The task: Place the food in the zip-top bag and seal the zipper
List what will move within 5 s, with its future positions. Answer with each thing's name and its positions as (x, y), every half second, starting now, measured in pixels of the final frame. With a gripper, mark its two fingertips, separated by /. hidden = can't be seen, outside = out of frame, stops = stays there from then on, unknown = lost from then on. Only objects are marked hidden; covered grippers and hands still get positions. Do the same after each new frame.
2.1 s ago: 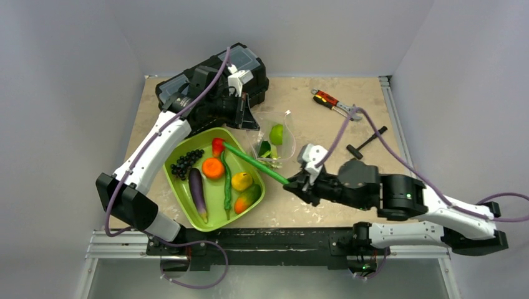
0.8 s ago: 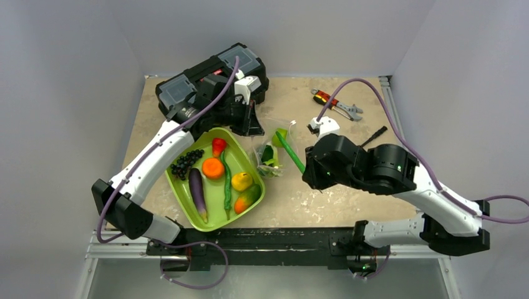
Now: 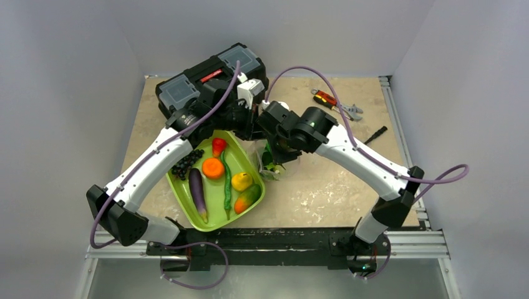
curved green chili pepper: (227, 184) (227, 184) (227, 184) (227, 184) (227, 184) (228, 184) hidden hidden (217, 176) (222, 180) (232, 186)
orange fruit: (213, 168) (213, 168) (213, 168) (213, 168) (213, 168) (213, 168) (210, 171) (207, 174) (212, 181) (218, 189) (221, 192)
robot's right gripper: (276, 161)/(280, 160) (266, 145)/(281, 140) (244, 185)/(259, 165) (209, 220)/(224, 200) (217, 213)/(232, 200) (223, 199)/(236, 190) (223, 203)/(232, 196) (224, 201)/(229, 197) (221, 192)/(226, 189) (224, 195)/(229, 191) (240, 205)/(243, 199)

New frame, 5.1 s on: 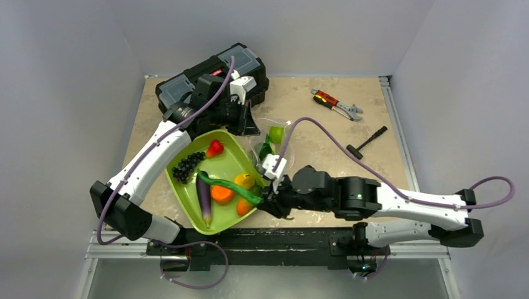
clear zip-top bag: (272, 145) (272, 147) (272, 150) (272, 152) stops
long straight green cucumber: (266, 147) (267, 150) (267, 153) (267, 154) (268, 157) stops
curved green chili pepper: (235, 188) (273, 181) (299, 174) (295, 170) (281, 163) (269, 159) (267, 159) (269, 159) stops
robot's left gripper: (259, 132)/(260, 132) (259, 132)/(260, 132) (265, 137)/(265, 137) (269, 140)/(269, 140) (273, 144)/(273, 144) (272, 141)/(272, 142) (268, 139)/(268, 139) (271, 143)/(271, 143) stops
robot's right gripper: (258, 203)/(260, 198) (307, 190)/(312, 186) (305, 186)/(310, 183) (302, 183)/(308, 181) (279, 159)/(285, 158) (274, 152)/(279, 151) (270, 148)/(275, 147) (267, 160)/(278, 156) (270, 157)/(274, 156) (265, 162)/(286, 152) (232, 215)/(247, 194)

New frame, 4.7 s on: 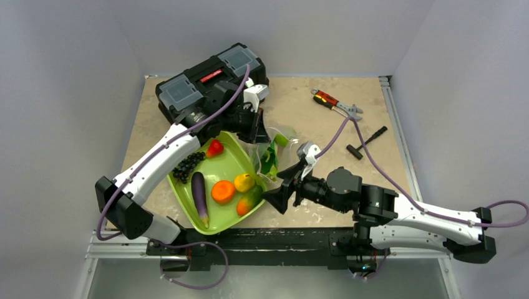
purple eggplant: (199, 198) (200, 198) (198, 198) (199, 198) (199, 198) (199, 196) (203, 189) (228, 193) (275, 175) (274, 158) hidden
orange fruit: (223, 192) (223, 192) (223, 192) (223, 190) (223, 188) (222, 190) (222, 195) (217, 202) stops
robot's right gripper: (260, 192)/(275, 174) (224, 219)/(240, 202) (205, 226)/(222, 211) (198, 212)/(213, 203) (195, 212)/(209, 202) (200, 208)/(207, 203) (204, 203)/(212, 197) (241, 210)/(247, 202) (283, 194)/(291, 188) (268, 164)/(278, 163) (260, 153)/(280, 150)

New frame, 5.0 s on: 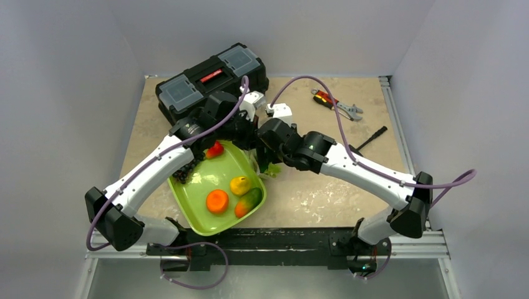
clear zip-top bag: (272, 150) (272, 151) (271, 150) (271, 152) (266, 152) (263, 149) stops
curved green chili pepper: (264, 159) (266, 160) (266, 160) (265, 160) (261, 158) hidden hidden hidden hidden (260, 149) (260, 149)
robot's left gripper: (263, 144)/(264, 144) (264, 146)/(264, 146) (264, 146)/(264, 147) (265, 148)/(265, 148) (265, 151)/(267, 153) (262, 147)/(272, 158) (258, 148)/(259, 148) stops
robot's right gripper: (260, 153)/(281, 149) (274, 151)/(293, 147) (282, 160)/(296, 158) (278, 163)/(279, 163) (269, 152)/(270, 152) (265, 143)/(265, 144) (262, 135)/(271, 143) (304, 131)/(324, 133) (287, 140)/(299, 130) (272, 147)/(289, 132) (282, 136)/(290, 130)

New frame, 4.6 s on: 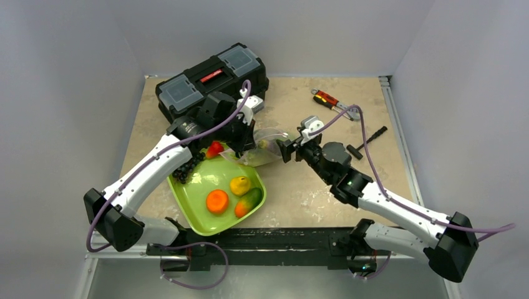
clear zip-top bag: (261, 147) (261, 147) (261, 146) (267, 150) (269, 157) (269, 161) (269, 160) (269, 162) stops
long straight green cucumber: (257, 152) (258, 152) (259, 151) (265, 154) (267, 160) (267, 163) (267, 163) (267, 164) stops
curved green chili pepper: (260, 149) (260, 149) (260, 149) (267, 151) (269, 158) (269, 161) (269, 160) (269, 162) stops
purple eggplant: (267, 145) (267, 145) (267, 145) (271, 154) (272, 160) (268, 166) (267, 163) (267, 164) stops
robot's left gripper: (256, 146)/(256, 147) (257, 147)/(257, 148) (253, 143)/(259, 149) (265, 127)/(276, 151) (272, 129)/(276, 148) (272, 136)/(274, 146) (271, 140)/(272, 141) (273, 142)/(273, 143) (274, 143)/(275, 144) (275, 144)/(275, 145) (274, 149)/(274, 149)
robot's right gripper: (278, 140)/(296, 128) (282, 137)/(288, 131) (279, 130)/(280, 129) (278, 130)/(279, 129) (279, 138)/(279, 137) (278, 143)/(279, 141) (281, 147)/(290, 131) (290, 154)/(296, 138) (282, 148)/(285, 137) (281, 146)/(282, 141) (279, 147)/(279, 145)

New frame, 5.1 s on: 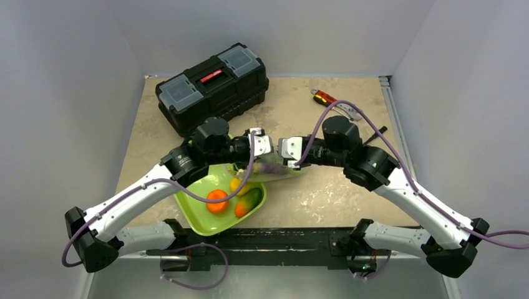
robot's left gripper: (274, 151)/(274, 152) (269, 159)/(269, 160) (270, 159)/(270, 160) (268, 155)/(268, 156) (270, 153)/(270, 153) (268, 155)/(268, 156) (265, 160)/(265, 160) (273, 157)/(273, 158) (275, 157)/(275, 158) (275, 157)/(275, 158) (276, 145)/(278, 163)
robot's right gripper: (277, 150)/(277, 148) (270, 157)/(269, 155) (273, 162)/(272, 160) (268, 159)/(268, 157) (272, 153)/(273, 150) (267, 154)/(267, 152) (263, 162)/(262, 156) (285, 176)/(291, 155) (280, 158)/(284, 151) (279, 156)/(279, 155) (282, 154)/(282, 153)

